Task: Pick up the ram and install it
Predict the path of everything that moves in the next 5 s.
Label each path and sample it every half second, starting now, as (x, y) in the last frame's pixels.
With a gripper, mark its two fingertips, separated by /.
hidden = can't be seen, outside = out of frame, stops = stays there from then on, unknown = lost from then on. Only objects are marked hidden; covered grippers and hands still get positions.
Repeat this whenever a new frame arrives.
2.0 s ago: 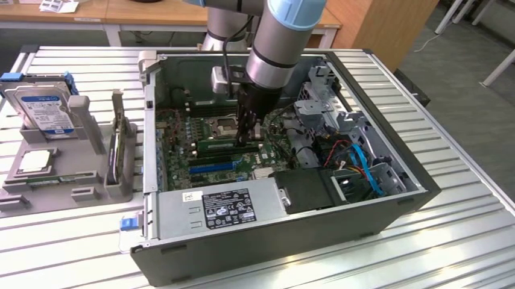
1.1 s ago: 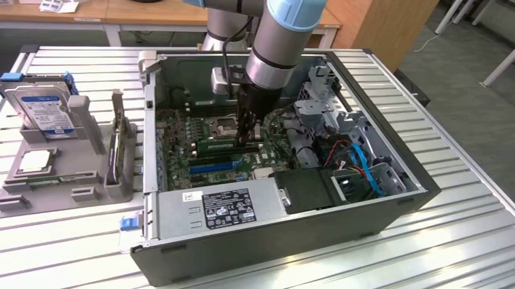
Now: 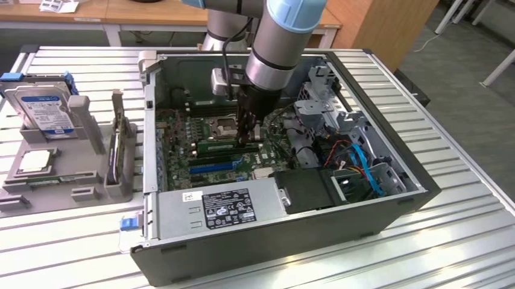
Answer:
green RAM stick: (227, 145) (227, 145) (227, 146) (227, 147) (227, 147) (227, 147) (226, 143) (226, 141) (225, 139) (220, 138) (219, 137)
gripper: (238, 144)/(239, 146) (238, 144)/(239, 146) (238, 144)/(238, 146) (238, 145)/(238, 146) (238, 146)/(238, 147) (238, 145)/(238, 147) (239, 140)/(239, 141) (239, 137)/(239, 138) (236, 137)/(236, 138) (231, 136)/(231, 138) (230, 136)/(230, 138)

